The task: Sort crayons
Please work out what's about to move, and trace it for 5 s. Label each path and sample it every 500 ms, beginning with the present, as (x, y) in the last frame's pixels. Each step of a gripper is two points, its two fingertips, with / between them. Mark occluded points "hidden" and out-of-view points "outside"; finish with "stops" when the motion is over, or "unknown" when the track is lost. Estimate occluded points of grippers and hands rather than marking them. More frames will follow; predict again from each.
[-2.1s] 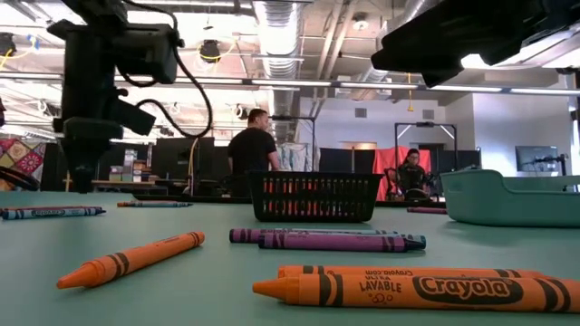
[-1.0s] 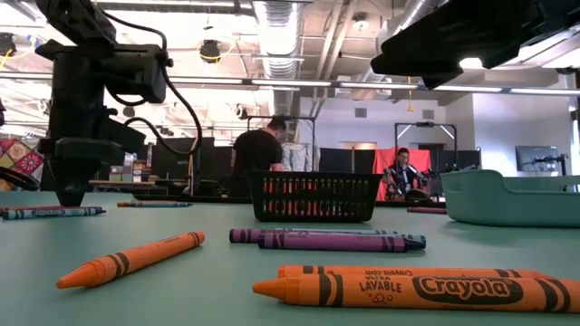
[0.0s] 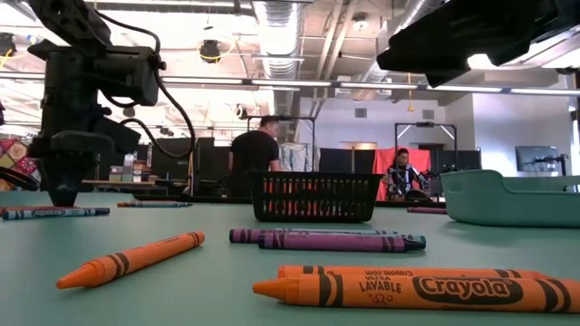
orange crayon: (42, 209) (92, 175) (260, 139) hidden hidden hidden hidden hidden hidden hidden hidden
robot's left gripper: (36, 218)/(36, 219) (134, 174)/(135, 174) (275, 129)/(276, 128) (304, 163)/(308, 160) (293, 152)/(302, 145) (224, 98)/(231, 92) (140, 113)/(120, 97) (143, 155)/(93, 143) (148, 136)/(99, 128) (151, 131)/(102, 123) (154, 127)/(104, 118)
robot's right gripper: (390, 51)/(380, 64) (390, 51)/(379, 64) (390, 56)/(379, 67) (401, 57)/(388, 68) (409, 50)/(395, 62) (407, 42)/(393, 55) (404, 42)/(391, 59) (491, 93)/(476, 114) outside outside outside

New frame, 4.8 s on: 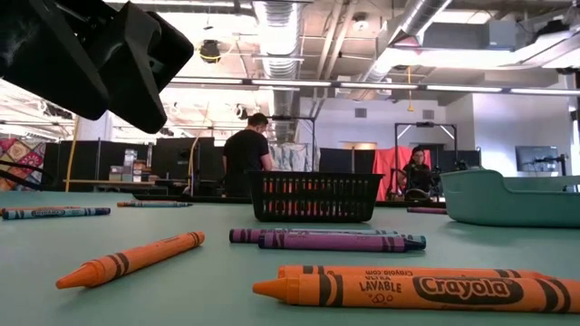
robot's left gripper: (154, 127)/(105, 117) (160, 129)/(113, 121) (158, 131)/(110, 123) (157, 132)/(109, 124) (156, 132)/(108, 124) (156, 132)/(108, 125) (156, 132)/(108, 124) (157, 129)/(110, 120) (151, 112)/(94, 95) (153, 108)/(96, 89) (152, 111)/(96, 94)

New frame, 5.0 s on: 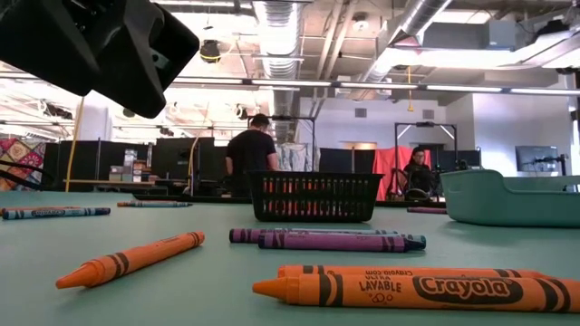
robot's left gripper: (152, 111)/(96, 93) (159, 111)/(105, 93) (110, 138)/(39, 127) (100, 168)/(39, 164) (108, 131)/(89, 129) (110, 152)/(108, 158) (149, 173)/(153, 173) (125, 195)/(129, 197) (126, 201)/(129, 203) (121, 211)/(123, 212) (117, 202)/(118, 203)
robot's right gripper: outside (541, 105)/(541, 105) (542, 150)/(541, 150) (553, 148)/(542, 144) (498, 112)/(496, 113) (444, 51)/(439, 55) (445, 46)/(439, 49) (442, 51)/(438, 53) (437, 52)/(434, 54) (445, 48)/(441, 50) (442, 49)/(439, 51)

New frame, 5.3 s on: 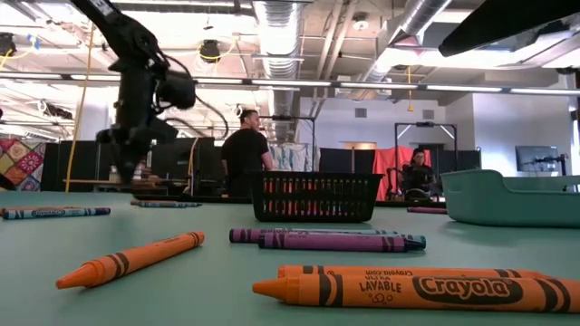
orange crayon: (138, 183) (246, 139) hidden hidden hidden hidden hidden hidden hidden hidden hidden
robot's left gripper: (128, 182)/(129, 182) (242, 148)/(243, 147) (272, 166)/(276, 162) (289, 133)/(295, 124) (201, 141)/(205, 142) (173, 184)/(175, 185) (184, 187)/(186, 188) (175, 194)/(174, 196) (180, 195)/(177, 195) (177, 194)/(175, 195) (172, 213)/(170, 214)
robot's right gripper: (444, 49)/(440, 51) (439, 52)/(435, 53) (440, 54)/(436, 55) (438, 55)/(435, 55) (429, 54)/(427, 55) (430, 55)/(428, 56) (409, 63)/(409, 65) (370, 54)/(373, 62) (402, 57)/(401, 64) (414, 67)/(412, 71) (412, 71)/(410, 74)

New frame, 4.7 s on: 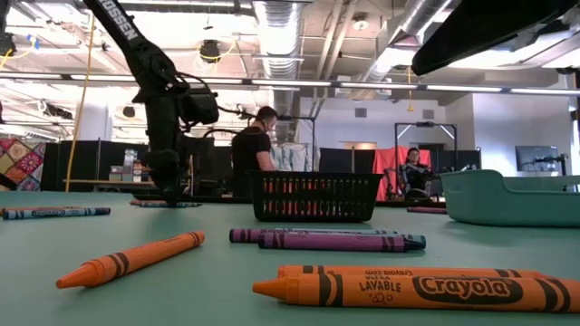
teal crayon: (167, 205) (167, 205) (182, 178) (240, 131) (372, 106) (490, 120) hidden hidden hidden hidden hidden
robot's left gripper: (175, 207)/(173, 208) (171, 212)/(171, 213) (199, 177)/(199, 176) (267, 120)/(267, 119) (388, 80)/(389, 79) (505, 105)/(507, 104) (509, 116)/(517, 109) (378, 100)/(383, 95) (253, 97)/(254, 97) (227, 108)/(226, 105) (212, 133)/(211, 132)
robot's right gripper: (414, 67)/(412, 71) (404, 75)/(404, 78) (405, 73)/(405, 76) (403, 68)/(403, 73) outside outside outside outside (354, 5)/(359, 12) (389, 143)/(395, 143) (408, 197)/(414, 196)

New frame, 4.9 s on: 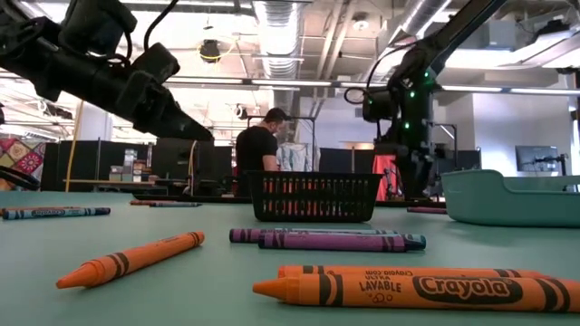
purple crayon: (435, 210) (435, 210) (435, 210) (409, 195) (365, 171) (321, 146) (305, 157) hidden hidden hidden hidden
robot's left gripper: (211, 137)/(209, 136) (212, 134)/(211, 133) (212, 135)/(210, 134) (210, 138)/(208, 137) (210, 138)/(208, 137) (210, 138)/(208, 137) (208, 143)/(206, 142) (208, 143)/(205, 143) (198, 154)/(194, 152) (168, 171)/(163, 163) (96, 177)/(96, 177)
robot's right gripper: (409, 193)/(415, 193) (406, 197)/(413, 197) (408, 204)/(415, 203) (413, 213)/(414, 213) (341, 129)/(341, 129) (286, 112)/(286, 112) (283, 151)/(283, 151) (291, 142)/(293, 144) (338, 28)/(334, 43) outside outside

